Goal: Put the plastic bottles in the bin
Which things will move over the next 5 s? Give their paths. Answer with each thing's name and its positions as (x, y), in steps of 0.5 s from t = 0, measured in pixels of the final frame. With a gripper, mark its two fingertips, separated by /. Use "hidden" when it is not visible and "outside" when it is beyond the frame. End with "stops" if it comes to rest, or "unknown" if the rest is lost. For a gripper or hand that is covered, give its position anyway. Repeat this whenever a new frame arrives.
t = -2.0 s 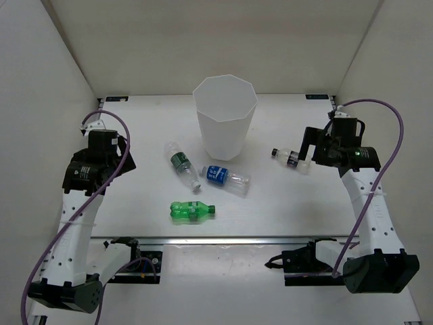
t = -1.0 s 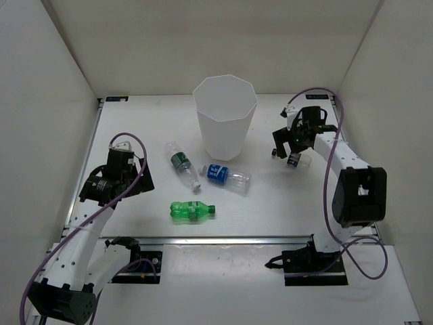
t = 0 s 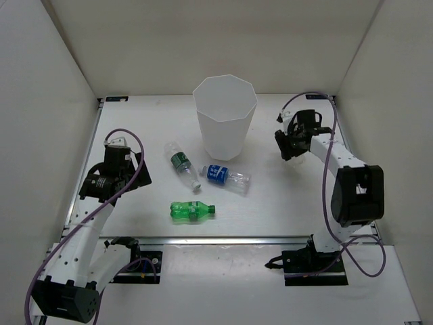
small clear bottle with black label: (290, 142) (243, 77) hidden hidden hidden hidden hidden hidden hidden hidden hidden
clear bottle with green label: (182, 165) (182, 165) (182, 165) (182, 165) (182, 166) (174, 135) (195, 100) (221, 84) hidden hidden hidden
robot's left gripper: (122, 185)/(146, 178) (125, 183)/(149, 176) (130, 182)/(153, 176) (155, 161)/(176, 155) (167, 164)/(185, 157) (159, 147)/(170, 142) (171, 47)/(188, 41) (204, 75)/(227, 70) (140, 136)/(162, 128) (127, 191)/(149, 181) (127, 191)/(149, 180)
robot's right gripper: (284, 156)/(294, 150) (234, 77)/(247, 66) (219, 97)/(241, 83) (307, 142)/(333, 149) (322, 164)/(349, 175) (323, 163)/(350, 174) (317, 164)/(344, 174) (297, 163)/(323, 169) (245, 178)/(264, 165) (230, 181)/(243, 165) (231, 189)/(239, 179)

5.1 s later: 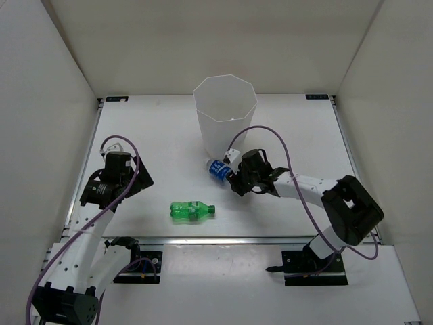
clear bottle with blue label: (227, 174) (197, 138) (206, 109) (213, 97) stops
green plastic bottle: (192, 211) (192, 211) (192, 211) (192, 211) (192, 211) (192, 211) (193, 211) (193, 210) (194, 203) (214, 139) (237, 81)
robot's left gripper: (127, 191)/(149, 180) (130, 189)/(152, 178) (141, 187)/(163, 180) (156, 183)/(177, 182) (159, 176)/(180, 177) (179, 189)/(196, 198) (176, 200)/(192, 211) (180, 205)/(195, 219) (183, 204)/(196, 216) (208, 148)/(222, 158) (233, 83)/(249, 84)
robot's right gripper: (233, 188)/(239, 180) (207, 166)/(214, 150) (215, 102)/(228, 87) (224, 89)/(246, 72) (216, 82)/(236, 67) (239, 90)/(263, 79) (307, 115)/(333, 120) (310, 130)/(334, 137) (312, 134)/(336, 142) stops

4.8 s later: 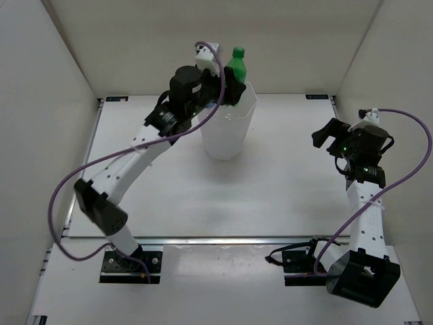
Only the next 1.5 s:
green plastic bottle: (235, 77) (240, 85) hidden hidden
robot's left gripper: (228, 83)/(245, 86) (228, 83)/(251, 84) (197, 84)/(222, 83) (108, 170)/(131, 157)
robot's right gripper: (314, 133)/(337, 142) (312, 134)/(335, 142) (311, 139)/(335, 147) (312, 150)/(335, 160)

